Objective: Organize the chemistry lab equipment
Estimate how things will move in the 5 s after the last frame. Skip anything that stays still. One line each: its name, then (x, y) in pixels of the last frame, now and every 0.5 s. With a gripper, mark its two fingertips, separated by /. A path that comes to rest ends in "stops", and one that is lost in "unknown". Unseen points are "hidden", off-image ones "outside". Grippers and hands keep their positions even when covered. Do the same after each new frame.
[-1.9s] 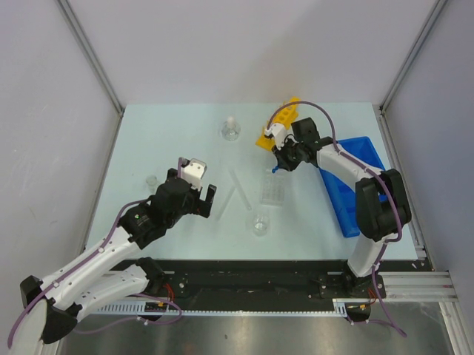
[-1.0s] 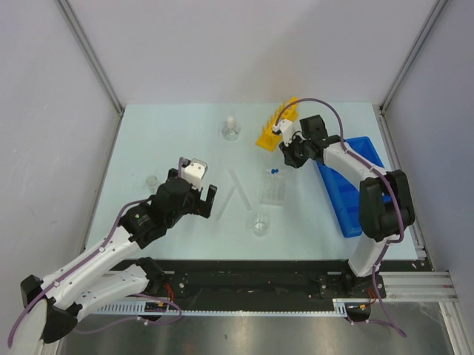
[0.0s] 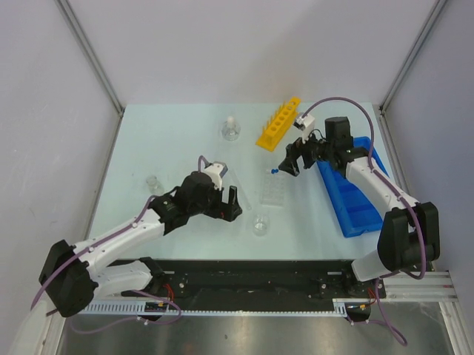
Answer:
clear plastic tube rack: (273, 189) (273, 189) (273, 189) (273, 189) (273, 188) (279, 183) (288, 171) (294, 158) (298, 151) stops
robot's left gripper: (219, 203)/(241, 210) (222, 200)/(244, 205) (201, 193)/(225, 198) (195, 196)/(220, 201) (193, 198)/(218, 203) stops
robot's right gripper: (279, 167)/(293, 153) (276, 175)/(293, 168) (266, 187)/(288, 181) (264, 185)/(287, 182) (265, 185)/(287, 183) (269, 182)/(289, 181) (290, 163)/(310, 164) (287, 152)/(306, 151) (289, 148)/(307, 147) (288, 150)/(310, 150) (291, 144)/(314, 143)

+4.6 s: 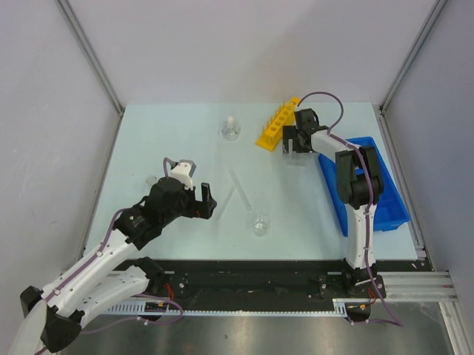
glass test tube: (226, 203) (226, 203) (226, 203) (226, 203) (226, 203) (226, 203) (226, 203) (219, 206) (218, 196) (227, 187) (235, 184)
robot's left gripper: (190, 198)/(215, 202) (190, 197)/(214, 201) (195, 196)/(219, 199) (207, 205)/(228, 206) (212, 206)/(229, 208) (214, 207)/(228, 210) (218, 207)/(226, 209) (218, 211)/(220, 211) (214, 208)/(217, 209) (224, 195)/(227, 196) (233, 194)/(236, 195)
robot's right gripper: (289, 151)/(310, 150) (290, 142)/(313, 139) (290, 130)/(314, 117) (282, 174)/(292, 157) (283, 174)/(293, 156) (283, 172)/(293, 155) (283, 172)/(294, 155) (283, 172)/(293, 155) (277, 176)/(284, 160) (251, 179)/(256, 170) (237, 178)/(246, 175)

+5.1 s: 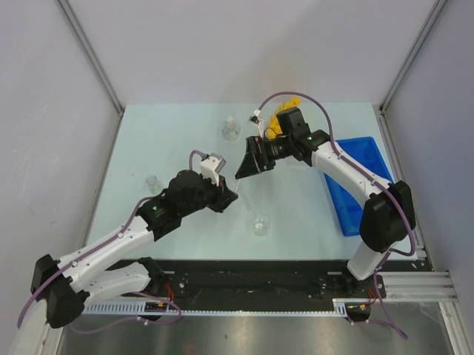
glass test tube: (238, 184) (238, 182) (243, 171) (267, 140) (275, 123) (276, 123) (274, 124) (273, 127) (272, 129) stops
robot's left gripper: (235, 194)/(237, 195) (235, 193)/(238, 194) (214, 184)/(237, 192) (177, 178)/(205, 184) (176, 187)/(203, 194) stops
robot's right gripper: (236, 177)/(245, 174) (237, 174)/(239, 173) (239, 159)/(241, 159) (270, 126)/(272, 124) (275, 105)/(278, 104) (276, 107)/(279, 105) (274, 109)/(277, 107) (274, 111)/(277, 110) (272, 118)/(275, 116) (272, 124)/(276, 122) (266, 128)/(279, 120)

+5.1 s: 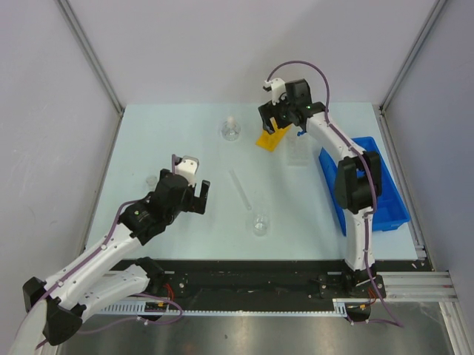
glass test tube: (240, 189) (240, 189) (240, 189) (240, 189) (240, 189) (240, 189) (233, 192) (230, 193) stops
robot's left gripper: (178, 188)/(204, 196) (208, 199)/(230, 200) (225, 198)/(247, 193) (226, 199)/(249, 193) (227, 197)/(249, 192) (226, 193)/(245, 190) (227, 193)/(236, 192) (228, 192)/(232, 192) stops
robot's right gripper: (265, 128)/(282, 117) (270, 142)/(286, 124) (278, 148)/(293, 132) (278, 149)/(292, 134) stops

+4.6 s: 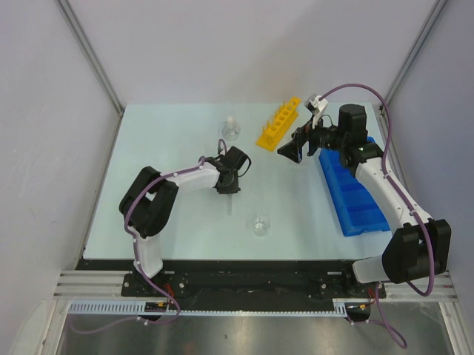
glass test tube: (230, 193) (230, 189) (231, 184) (238, 178) (241, 178) (243, 178) (261, 150) (278, 121) (283, 111) stops
robot's left gripper: (228, 192)/(232, 192) (226, 190)/(229, 190) (230, 179)/(234, 179) (238, 176)/(241, 176) (243, 176)/(246, 177) (240, 176)/(248, 178) (218, 165)/(239, 167) (190, 179)/(212, 180) (184, 183)/(207, 183) stops
robot's right gripper: (278, 150)/(292, 135) (276, 153)/(288, 138) (257, 152)/(270, 145) (240, 154)/(251, 158) (238, 158)/(244, 161) (240, 158)/(242, 159) (258, 136)/(260, 136) (279, 96)/(283, 95) (282, 87)/(285, 86) (280, 89)/(283, 88) (277, 90)/(281, 89)

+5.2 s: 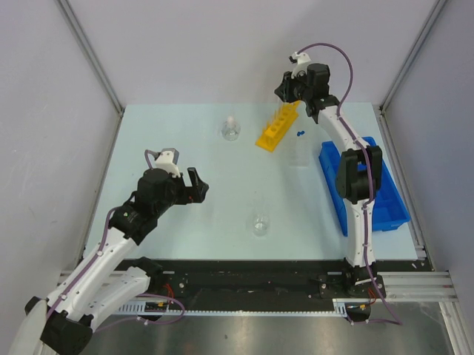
glass test tube: (271, 133) (272, 134) (273, 136) (273, 136) (274, 137) (275, 138) (276, 139) (278, 140) stops
glass test tube: (278, 113) (278, 118) (278, 122) (279, 124) (279, 126) (280, 128) (281, 129) (282, 129) stops
yellow test tube rack: (278, 126) (279, 127) (280, 129) (280, 130) (280, 130) (281, 131) (281, 133) (282, 135) stops
robot's right gripper: (276, 92)/(280, 91) (276, 108)/(279, 107) (276, 110)/(279, 109) (275, 107)/(278, 106) (275, 111)/(278, 109) (277, 112)/(280, 111) (279, 113)/(282, 111) (280, 116)/(283, 114) (281, 117)/(284, 115) stops

